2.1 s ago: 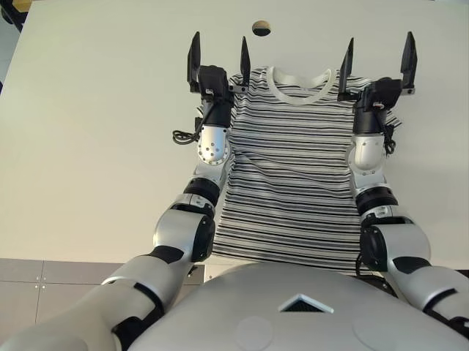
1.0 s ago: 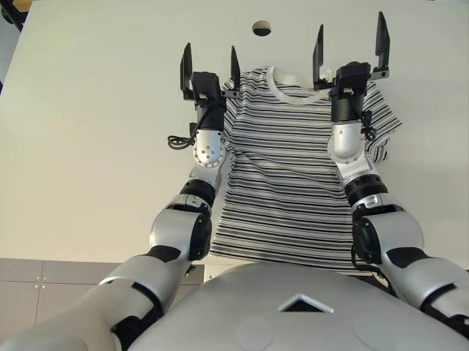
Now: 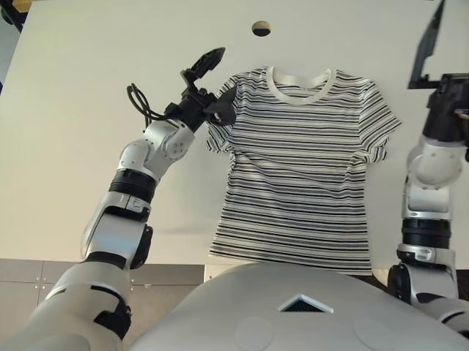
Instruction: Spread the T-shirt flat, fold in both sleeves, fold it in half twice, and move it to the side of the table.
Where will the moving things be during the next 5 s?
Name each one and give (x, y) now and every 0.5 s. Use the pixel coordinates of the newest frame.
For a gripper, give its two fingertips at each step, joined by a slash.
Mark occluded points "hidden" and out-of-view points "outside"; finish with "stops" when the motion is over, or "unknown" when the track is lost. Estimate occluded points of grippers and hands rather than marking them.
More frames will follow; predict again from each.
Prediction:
black and white striped T-shirt: (297, 167) (295, 167) (286, 163) (286, 163) (286, 163) (286, 163) (286, 163) (286, 163) (287, 164) stops
left gripper: (225, 48)/(237, 86) (218, 69)/(223, 102) (163, 44)/(182, 79) (134, 27)/(157, 63) (197, 88)/(191, 120) (202, 89)/(197, 116) (198, 99)/(196, 112) (204, 93)/(203, 98) (222, 83)/(222, 90) (254, 83)/(254, 96) (224, 7)/(252, 39)
right gripper: (445, 0)/(468, 0) (446, 7)/(468, 7) (419, 20)/(468, 16) (406, 26)/(468, 20) (403, 26)/(468, 20) (404, 30)/(468, 24) (402, 34)/(468, 28) (402, 40)/(468, 33) (400, 47)/(468, 41) (399, 51)/(468, 46) (436, 56)/(468, 35)

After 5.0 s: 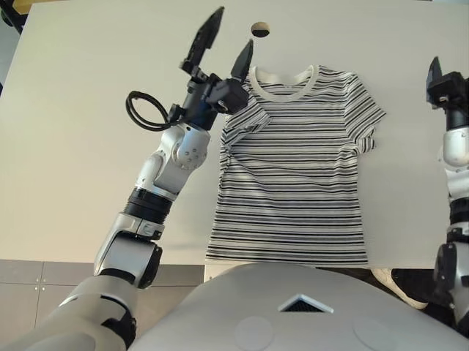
left gripper: (224, 7)/(252, 39) (145, 3)/(190, 26) (158, 12)/(199, 37) (170, 18)/(209, 44) (174, 20)/(212, 47) (180, 24)/(218, 50) (181, 25)/(219, 52) (180, 28)/(217, 54) (180, 33)/(216, 58) (165, 68)/(190, 95) (206, 87)/(220, 115)
right gripper: (436, 56)/(468, 35) (400, 111)/(416, 74) (378, 113)/(394, 78) (361, 121)/(372, 88) (363, 117)/(366, 97) (367, 105)/(368, 98) (368, 108)/(369, 103) (362, 99)/(363, 93) (331, 106)/(336, 93) (378, 135)/(401, 109) (406, 141)/(436, 115)

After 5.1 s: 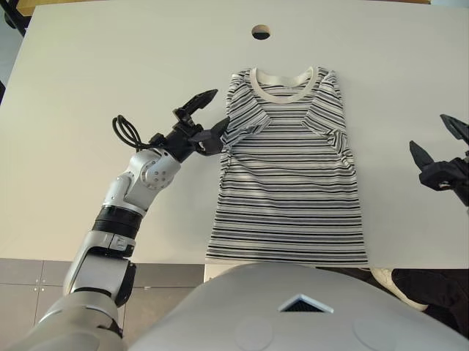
black and white striped T-shirt: (287, 168) (287, 168) (287, 168) (287, 168) (287, 168) (287, 168) (287, 168) (287, 168) (289, 150) (291, 126) (291, 113)
left gripper: (218, 90)/(229, 117) (234, 101)/(244, 127) (222, 113)/(235, 144) (214, 154)/(220, 185) (220, 216)/(210, 244) (232, 233)/(218, 259) (236, 233)/(226, 250) (236, 233)/(232, 241) (231, 173)/(232, 178) (229, 101)/(232, 108) (237, 75)/(238, 80)
right gripper: (410, 141)/(440, 115) (372, 143)/(393, 117) (377, 188)/(389, 164) (375, 225)/(378, 202) (363, 243)/(359, 219) (354, 250)/(348, 227) (347, 253)/(342, 235) (342, 251)/(338, 242) (353, 184)/(353, 177) (363, 104)/(365, 95) (355, 64)/(359, 59)

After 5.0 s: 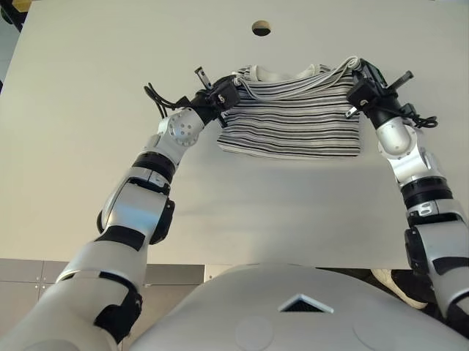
black and white striped T-shirt: (291, 113) (288, 111) (289, 115) (285, 135) (266, 169) (266, 156) (283, 145) (292, 146) stops
left gripper: (237, 75)/(238, 80) (204, 51)/(225, 71) (159, 31)/(203, 49) (116, 9)/(181, 21) (120, 20)/(181, 31) (140, 25)/(197, 36) (140, 23)/(197, 42) (185, 62)/(220, 95) (220, 134)/(226, 164) (231, 164)/(228, 188) (248, 167)/(244, 189)
right gripper: (355, 64)/(359, 59) (346, 63)/(369, 41) (338, 95)/(355, 74) (312, 181)/(313, 162) (264, 199)/(263, 178) (264, 137)/(268, 114) (294, 97)/(305, 75) (333, 118)/(361, 85) (352, 172)/(373, 136) (349, 193)/(356, 162) (338, 188)/(340, 161)

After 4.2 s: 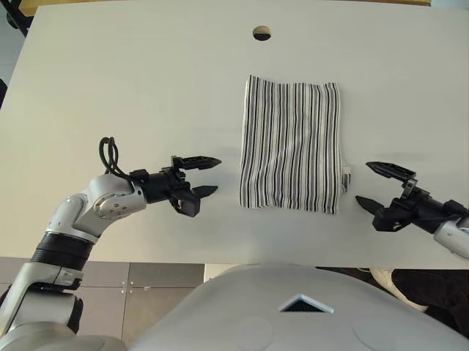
black and white striped T-shirt: (292, 146) (292, 146) (292, 146) (292, 146) (290, 156) (287, 166) (289, 149) (290, 132) (291, 123) (291, 123) (418, 111)
left gripper: (221, 162)/(218, 187) (238, 165)/(234, 188) (255, 169)/(250, 190) (260, 175)/(256, 187) (255, 190)/(252, 194) (249, 186)/(247, 190) (250, 138)/(250, 144) (247, 97)/(253, 112) (216, 67)/(237, 92) (158, 35)/(196, 44) (156, 44)/(197, 49)
right gripper: (355, 196)/(366, 163) (344, 191)/(349, 162) (333, 186)/(333, 161) (328, 182)/(326, 169) (325, 193)/(323, 190) (324, 193)/(323, 190) (330, 147)/(331, 141) (330, 114)/(342, 98) (319, 93)/(349, 62) (276, 113)/(298, 84) (419, 110)/(436, 91)

